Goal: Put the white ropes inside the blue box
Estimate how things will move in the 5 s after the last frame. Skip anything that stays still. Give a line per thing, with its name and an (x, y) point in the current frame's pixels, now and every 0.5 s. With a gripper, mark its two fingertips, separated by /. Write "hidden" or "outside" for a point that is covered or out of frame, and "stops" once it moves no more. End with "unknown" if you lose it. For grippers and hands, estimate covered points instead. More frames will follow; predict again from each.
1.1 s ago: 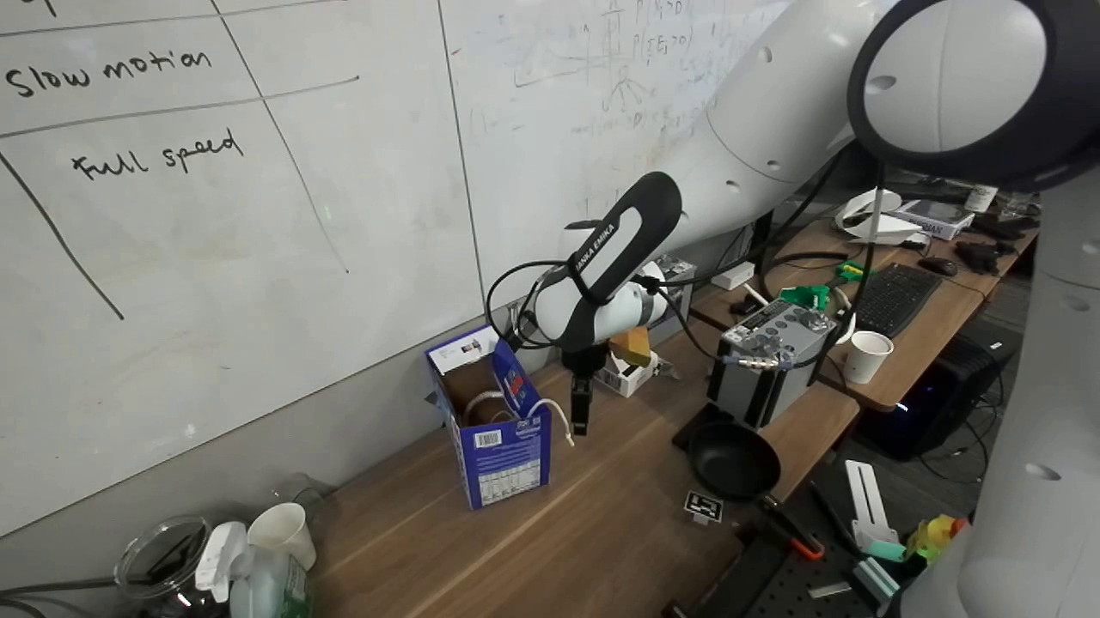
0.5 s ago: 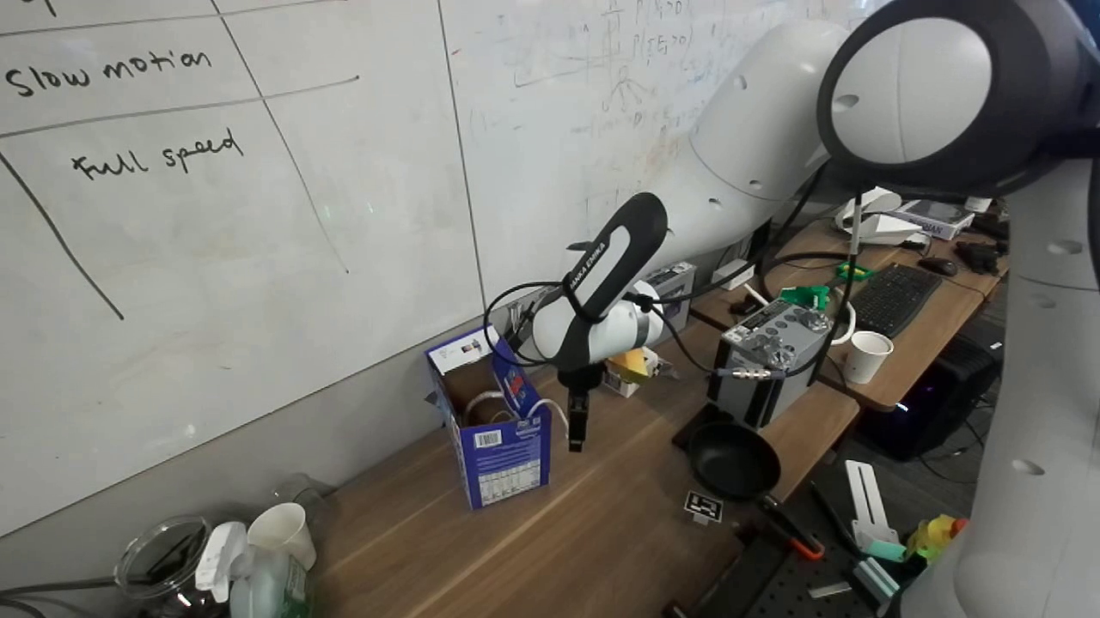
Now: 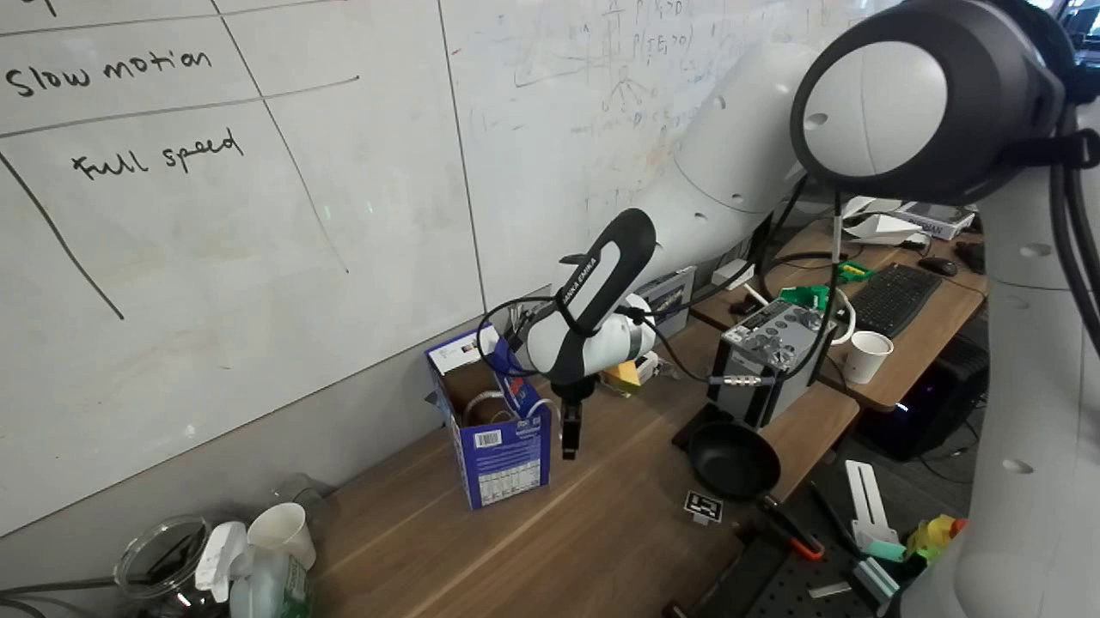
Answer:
white rope: (521, 409) (521, 409) (521, 409) (521, 409) (520, 409) (519, 412) (516, 406) (504, 397) (493, 397) (487, 403) (485, 407)
gripper: (569, 423)/(570, 456) (565, 414)/(568, 447) (563, 412)/(567, 445) (564, 414)/(567, 447) (563, 424)/(566, 445) (564, 435)/(565, 437) (561, 423)/(562, 427) (549, 382)/(548, 386) (531, 373)/(531, 377) (515, 395)/(515, 399) (513, 405)/(512, 409)

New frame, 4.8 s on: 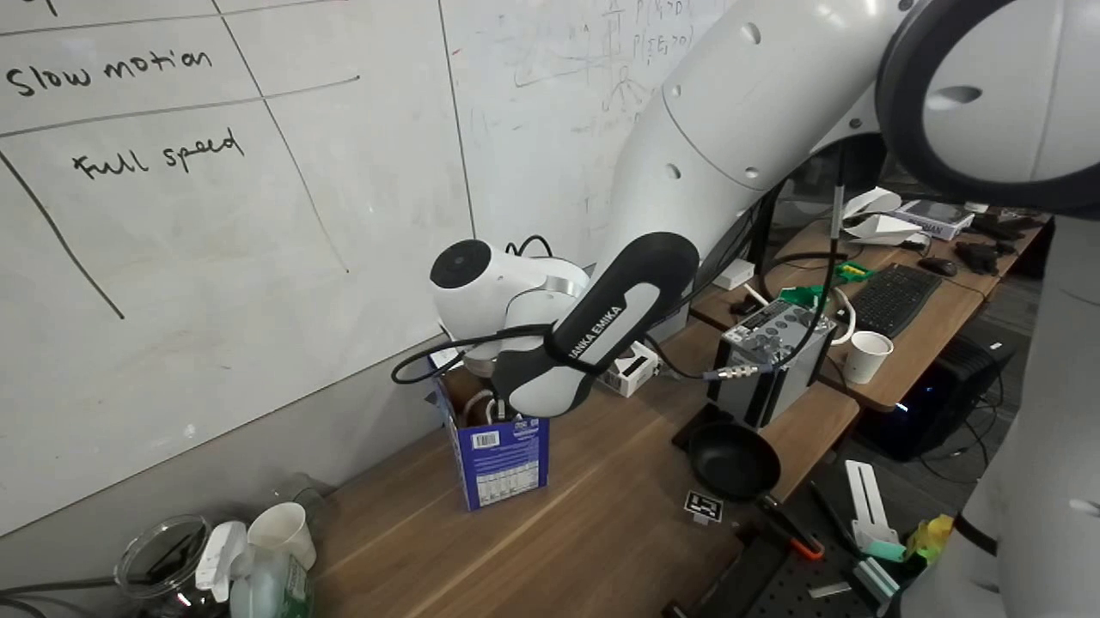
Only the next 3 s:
gripper: (515, 402)/(515, 407) (509, 397)/(507, 416) (527, 353)/(517, 395) (600, 297)/(589, 337) (688, 267)/(681, 302) (705, 265)/(687, 300) (718, 280)/(691, 313)

